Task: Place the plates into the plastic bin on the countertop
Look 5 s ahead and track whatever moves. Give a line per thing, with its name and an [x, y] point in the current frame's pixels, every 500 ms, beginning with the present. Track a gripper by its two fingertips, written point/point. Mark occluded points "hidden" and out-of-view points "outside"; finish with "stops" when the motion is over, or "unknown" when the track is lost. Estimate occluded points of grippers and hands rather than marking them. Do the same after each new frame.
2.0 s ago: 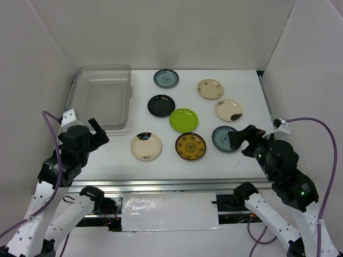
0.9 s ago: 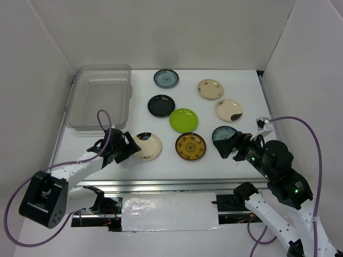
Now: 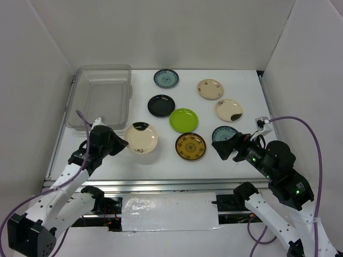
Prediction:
cream plate with black patch: [141, 138] [111, 100] [110, 98] [109, 102] [109, 102] [109, 102] [109, 102] [109, 102] [109, 102] hidden hidden
yellow patterned plate: [190, 146] [190, 146] [190, 146] [190, 146] [190, 146] [189, 143] [164, 119] [90, 95] [102, 90] [106, 97] [109, 101]
robot's left gripper: [127, 142]/[127, 142] [100, 107]/[100, 107] [100, 102]/[100, 102] [100, 99]/[112, 86] [158, 151]/[172, 148] [177, 148]/[178, 147] [152, 123]/[152, 123] [83, 104]/[83, 104] [92, 96]/[92, 96] [94, 111]/[101, 97] [147, 117]/[162, 110]
robot's right gripper: [213, 142]/[228, 140] [213, 140]/[228, 138] [209, 141]/[223, 139] [211, 142]/[225, 140] [215, 142]/[230, 141] [215, 144]/[230, 142] [213, 142]/[228, 141] [200, 141]/[214, 142] [198, 141]/[211, 142] [195, 137]/[209, 140] [200, 133]/[213, 138]

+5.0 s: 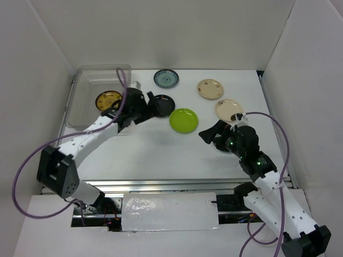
lime green plate: [183, 120] [183, 120] [187, 125] [188, 126] [186, 125] [152, 110] [105, 91] [105, 100] [109, 101] stops
robot's left gripper: [147, 117]/[162, 111] [170, 129]/[180, 123] [173, 128]/[173, 128] [170, 129]/[176, 126] [175, 127]/[175, 127] [158, 107]/[159, 106] [90, 103]/[90, 103] [93, 111]/[98, 102] [129, 104]/[143, 95] [194, 144]/[207, 143] [209, 135]/[216, 132]
robot's right gripper: [200, 133]/[213, 138] [208, 135]/[220, 139] [210, 137]/[222, 140] [211, 137]/[223, 140] [211, 138]/[223, 141] [212, 137]/[224, 140] [209, 137]/[221, 140] [206, 135]/[219, 138] [205, 135]/[218, 140] [224, 132]/[236, 139] [227, 137]/[239, 144]

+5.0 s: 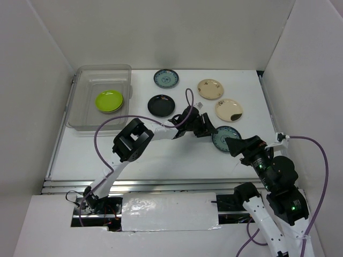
blue patterned plate: [226, 139] [208, 137] [127, 85] [107, 93] [109, 101] stops
cream plate with black patch: [229, 110] [229, 110] [229, 110] [229, 110] [229, 110] [229, 110] [229, 110] [220, 111] [191, 116] [171, 116] [136, 102]
robot's left gripper: [210, 135]/[217, 133] [202, 141]/[202, 141] [110, 92]/[110, 92] [96, 98]/[96, 98] [94, 108]/[103, 94] [142, 134]/[158, 130] [151, 152]/[167, 151] [145, 141]/[161, 138] [161, 120]/[175, 116] [166, 120]/[166, 120] [108, 104]/[108, 104]
robot's right gripper: [228, 137]/[239, 144] [228, 138]/[240, 145] [212, 139]/[225, 147] [212, 137]/[224, 144] [209, 134]/[222, 143] [233, 125]/[237, 140] [235, 110]/[236, 120] [236, 121]/[236, 121] [202, 121]/[202, 121] [192, 126]/[192, 126] [189, 125]/[199, 133]

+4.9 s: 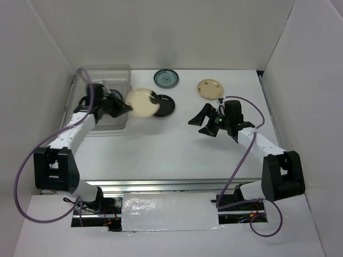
cream plate with black patch: [143, 103] [115, 100] [106, 98] stops
black plate: [161, 105] [161, 105] [161, 105] [161, 105] [161, 104] [164, 115] [156, 125] [135, 112] [115, 104] [105, 100] [107, 100]
robot's left gripper: [131, 108]/[131, 108] [91, 98]/[91, 98] [93, 107]/[99, 94] [98, 108]/[110, 96] [98, 123]/[113, 115] [124, 122]/[138, 117] [138, 123]/[148, 120] [130, 113]/[130, 113] [93, 102]/[93, 102] [88, 99]/[98, 86] [109, 100]/[125, 92]
robot's right gripper: [189, 123]/[199, 131] [187, 128]/[197, 136] [181, 128]/[192, 135] [172, 108]/[180, 116] [172, 110]/[172, 110] [180, 118]/[180, 118] [171, 126]/[171, 126] [172, 119]/[182, 125] [187, 126]/[197, 132] [190, 127]/[201, 133] [207, 105]/[214, 118]

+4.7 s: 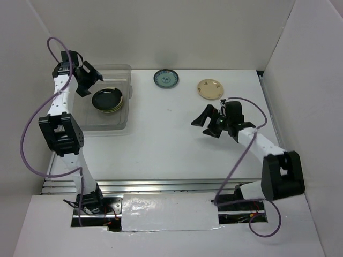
beige floral plate: [211, 89] [211, 89] [210, 89] [202, 100] [168, 122] [143, 115] [103, 102] [104, 99] [109, 98] stops
robot's left gripper: [91, 93]/[102, 80] [117, 110]/[135, 105] [110, 128]/[127, 125] [126, 121]/[141, 117] [148, 114]/[160, 111] [141, 108]/[141, 108] [88, 104]/[88, 104] [91, 103]/[91, 103] [97, 103]/[98, 101] [94, 107]/[104, 94] [160, 108]/[173, 101]
robot's right gripper: [192, 123]/[203, 131] [211, 95]/[216, 109] [218, 96]/[219, 98] [214, 105]/[214, 105] [183, 122]/[183, 122] [181, 120]/[191, 126] [190, 140]/[200, 144] [194, 142]/[205, 143] [196, 145]/[206, 145] [196, 144]/[206, 145] [203, 139]/[213, 144]

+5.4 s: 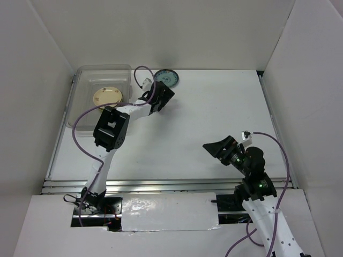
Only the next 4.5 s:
blue patterned plate: [166, 79] [166, 79] [166, 79] [168, 84] [160, 75] [120, 81] [105, 97] [108, 97] stops
robot's left gripper: [164, 104]/[173, 93] [164, 92]/[169, 81] [158, 87]/[159, 85] [160, 86]/[160, 85] [164, 79]/[164, 78] [91, 91]/[92, 90] [92, 101]/[93, 100] [87, 89]/[98, 77] [89, 117]/[108, 109] [61, 153]/[82, 144]
robot's right gripper: [204, 145]/[212, 151] [203, 151]/[210, 156] [204, 154]/[211, 159] [205, 157]/[213, 162] [206, 158]/[215, 162] [206, 159]/[215, 162] [206, 159]/[216, 162] [208, 158]/[219, 159] [235, 132]/[252, 135] [254, 142]/[275, 146]

